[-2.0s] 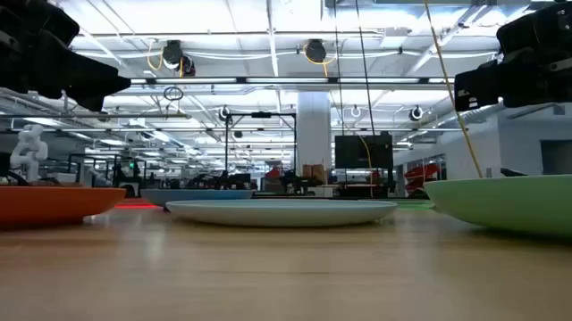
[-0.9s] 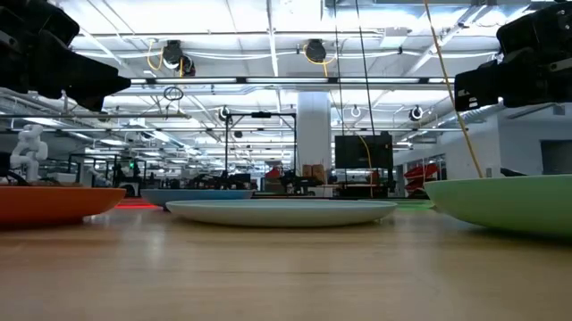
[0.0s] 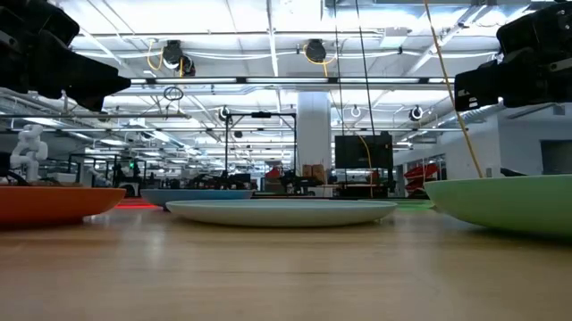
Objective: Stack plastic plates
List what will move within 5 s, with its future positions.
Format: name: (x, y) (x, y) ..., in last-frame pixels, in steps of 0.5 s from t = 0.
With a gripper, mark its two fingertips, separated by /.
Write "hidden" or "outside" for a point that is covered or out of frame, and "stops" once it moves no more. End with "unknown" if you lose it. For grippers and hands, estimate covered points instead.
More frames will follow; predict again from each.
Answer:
robot's left gripper: (130, 83)/(117, 74) (130, 83)/(117, 74) (130, 82)/(117, 74) (132, 49)/(120, 40) outside outside (125, 0)/outside outside stops
robot's right gripper: (462, 90)/(460, 90) (462, 90)/(460, 90) (455, 88)/(454, 90) (433, 93)/(433, 94) (416, 105)/(416, 106) (407, 99)/(407, 99) (464, 133)/(463, 134) (442, 127)/(441, 128) (440, 156)/(439, 156) (462, 161)/(451, 164) (492, 190)/(469, 191)

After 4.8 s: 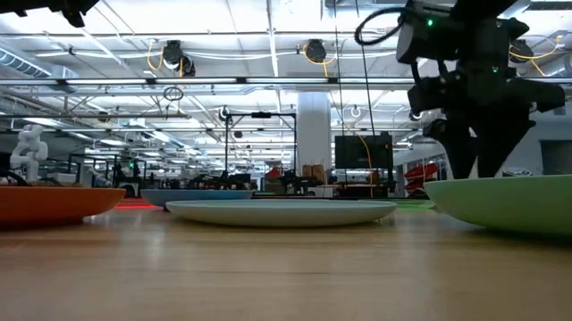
green plastic plate: (550, 205) (554, 204) (559, 203) (563, 202) (487, 92) (365, 109) (272, 137) (284, 178) (283, 189) (280, 193) (280, 193)
robot's right gripper: (485, 178)/(463, 181) (497, 202)/(477, 202) (497, 200)/(493, 201) (520, 184)/(520, 184) (424, 125)/(424, 125) (332, 109)/(332, 109) (324, 152)/(324, 153) (337, 179)/(337, 179) (331, 178)/(334, 181) (333, 173)/(340, 179) (330, 133)/(332, 139)

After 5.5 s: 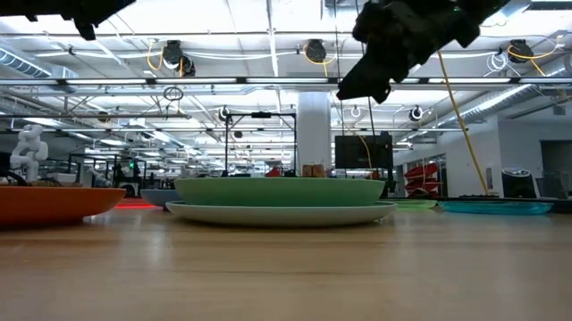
robot's left gripper: outside (160, 46)/(166, 37) (175, 93)/(182, 92) (188, 148)/(187, 150) (186, 171)/(187, 171) (191, 184)/(191, 185) (189, 194)/(188, 195) (191, 195)/(190, 196) (189, 195)/(189, 196) (189, 195)/(190, 195) (190, 188)/(190, 188)
robot's right gripper: (343, 88)/(341, 95) (364, 75)/(361, 82) (375, 87)/(371, 93) (378, 91)/(374, 97) stops

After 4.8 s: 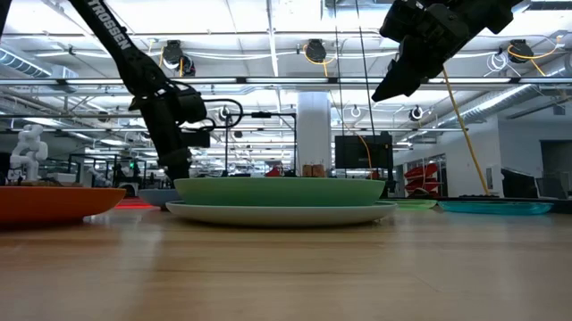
blue plastic plate: (194, 199) (194, 186) (209, 150) (234, 109) (258, 99) (271, 123) (276, 155) (277, 164) (278, 168) (278, 174) (278, 184)
robot's left gripper: (189, 194)/(189, 194) (189, 170)/(189, 170) (194, 127)/(194, 127) (219, 100)/(219, 99) (233, 88)/(234, 87) (250, 114)/(251, 113) (256, 135)/(257, 134) (255, 148)/(257, 147) stops

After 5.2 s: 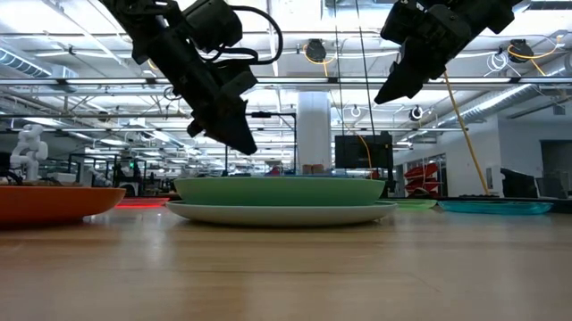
green plastic plate: (280, 193) (280, 193) (275, 191) (263, 190) (254, 193) stops
orange plastic plate: (22, 205) (22, 205) (22, 205) (22, 205) (22, 205) (22, 205) (22, 205) (22, 205) (24, 199) (35, 186) (35, 184)
white plastic plate: (282, 213) (282, 213) (281, 213) (276, 212) (268, 212) stops
robot's left gripper: (251, 151)/(255, 149) (241, 158)/(248, 156) (221, 170)/(225, 171) (182, 175)/(182, 177) (185, 159)/(182, 160) (159, 159)/(150, 161) (145, 161)/(133, 162) (119, 180)/(103, 182) (104, 200)/(86, 203) (96, 205)/(78, 208) (93, 206)/(78, 208)

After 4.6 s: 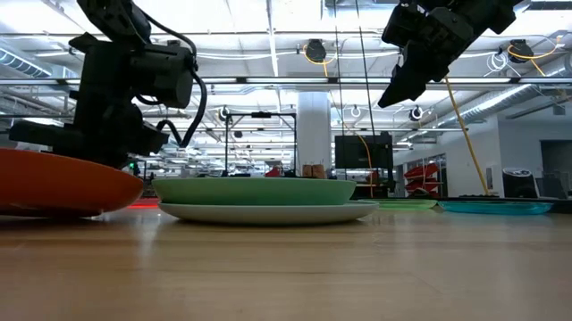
orange plastic plate: (38, 183) (34, 185) (23, 196) (45, 192) (82, 151) (189, 98) (244, 114) (245, 132) (245, 143) (245, 153) (246, 171)
robot's left gripper: (96, 205)/(77, 208) (89, 206)/(78, 207) (78, 205)/(75, 205) (97, 172)/(95, 172) (130, 129)/(129, 128) (191, 92)/(191, 92) (215, 107)/(216, 106) (216, 128)/(217, 128) stops

